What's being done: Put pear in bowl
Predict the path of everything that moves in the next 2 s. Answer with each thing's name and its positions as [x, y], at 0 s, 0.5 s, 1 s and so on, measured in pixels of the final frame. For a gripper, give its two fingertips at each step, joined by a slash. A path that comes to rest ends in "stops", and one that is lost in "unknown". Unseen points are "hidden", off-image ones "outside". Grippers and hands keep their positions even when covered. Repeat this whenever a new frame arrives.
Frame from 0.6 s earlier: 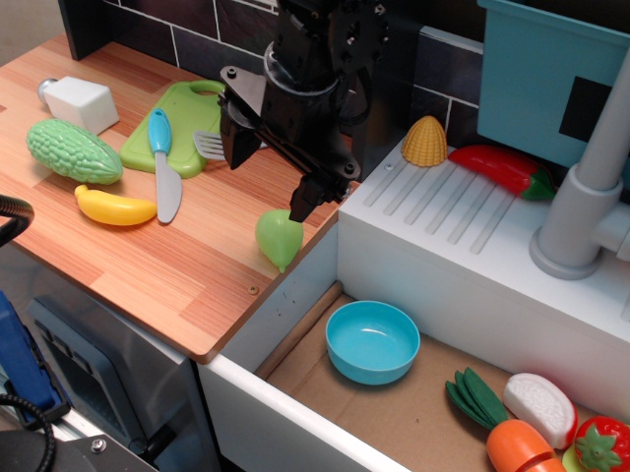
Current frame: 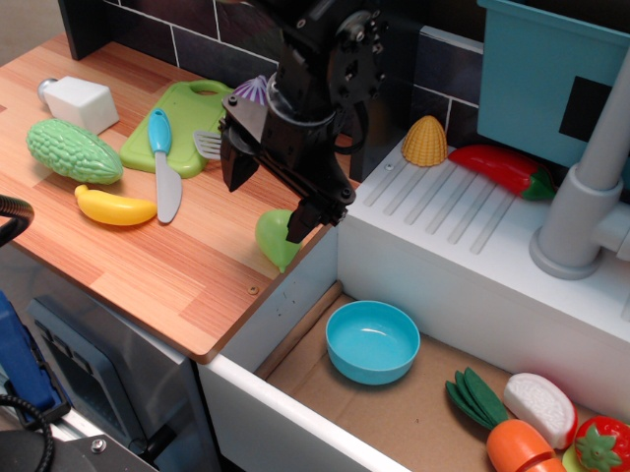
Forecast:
green toy pear: [279, 238] [276, 237] [276, 238] [295, 248] [342, 265]
black robot gripper: [231, 191]/[292, 242] [229, 216]/[286, 257] [238, 237]/[288, 269] [261, 251]/[310, 279] [306, 267]/[358, 297]

